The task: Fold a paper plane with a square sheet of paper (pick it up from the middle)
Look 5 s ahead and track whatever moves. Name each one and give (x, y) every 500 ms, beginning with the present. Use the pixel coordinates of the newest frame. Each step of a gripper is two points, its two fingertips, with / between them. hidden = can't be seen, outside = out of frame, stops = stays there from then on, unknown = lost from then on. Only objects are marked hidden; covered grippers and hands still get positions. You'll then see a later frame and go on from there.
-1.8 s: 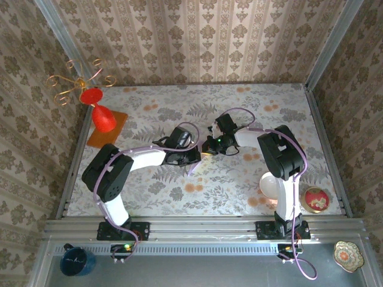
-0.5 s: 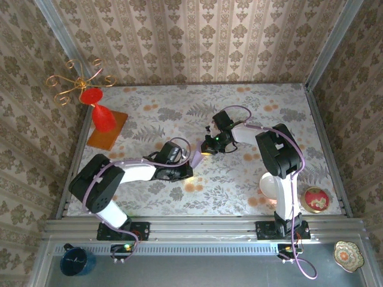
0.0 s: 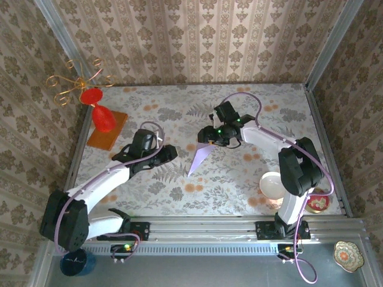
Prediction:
robot's left gripper: (171, 156)/(177, 153) (155, 161)/(169, 156) (154, 166)/(168, 160) (154, 165)/(168, 160) (153, 165)/(167, 159) (152, 165)/(164, 157) (168, 168)/(179, 161) (183, 165)/(189, 162) (187, 160)/(193, 157) (192, 154)/(193, 154) (187, 154)/(187, 154)
robot's right gripper: (200, 140)/(211, 142) (194, 151)/(208, 152) (199, 153)/(208, 154) (204, 153)/(208, 154) (207, 148)/(208, 148) (193, 153)/(194, 153) (202, 157)/(203, 157) (207, 157)/(207, 157) (207, 157)/(207, 157) (208, 154)/(208, 154) (213, 150)/(214, 150)

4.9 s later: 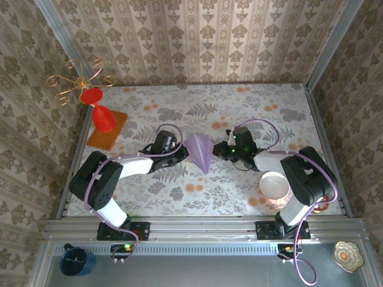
purple paper plane: (200, 151) (199, 153) (198, 156) (197, 157) (197, 158) (197, 158) (197, 158) (197, 158) (197, 158) (199, 156) (208, 142)
robot's left gripper: (187, 153)/(188, 153) (187, 156)/(187, 156) (188, 156)/(188, 156) (188, 157)/(188, 157) (189, 157)/(189, 157) (189, 157)/(189, 157) (189, 157)/(189, 156) (189, 155)/(190, 155) (190, 155)/(190, 155) (187, 155)/(189, 154) (164, 157)/(173, 152)
robot's right gripper: (213, 150)/(213, 150) (214, 155)/(215, 155) (213, 153)/(219, 155) (202, 162)/(207, 162) (202, 163)/(207, 164) (201, 157)/(206, 157) (198, 162)/(205, 162) (194, 168)/(202, 167) (199, 167)/(204, 166) (200, 165)/(202, 164) (212, 144)/(213, 144)

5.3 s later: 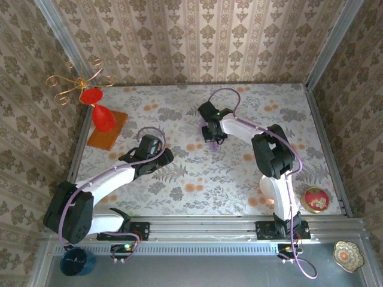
purple paper plane: (210, 130) (211, 124) stops
robot's left gripper: (160, 160)/(170, 156) (159, 161)/(169, 156) (159, 162)/(169, 157) (158, 161)/(169, 156) (158, 162)/(169, 157) (158, 163)/(169, 158) (158, 163)/(169, 158) (158, 163)/(169, 158) (156, 159)/(167, 155) (121, 149)/(142, 141) (103, 154)/(126, 147)
robot's right gripper: (212, 137)/(214, 137) (214, 134)/(218, 133) (213, 133)/(219, 132) (214, 132)/(217, 132) (215, 131)/(217, 130) (215, 133)/(218, 133) (214, 133)/(219, 133) (214, 131)/(221, 130) (211, 124)/(223, 124) (250, 120)/(273, 125) (283, 143)/(304, 153)

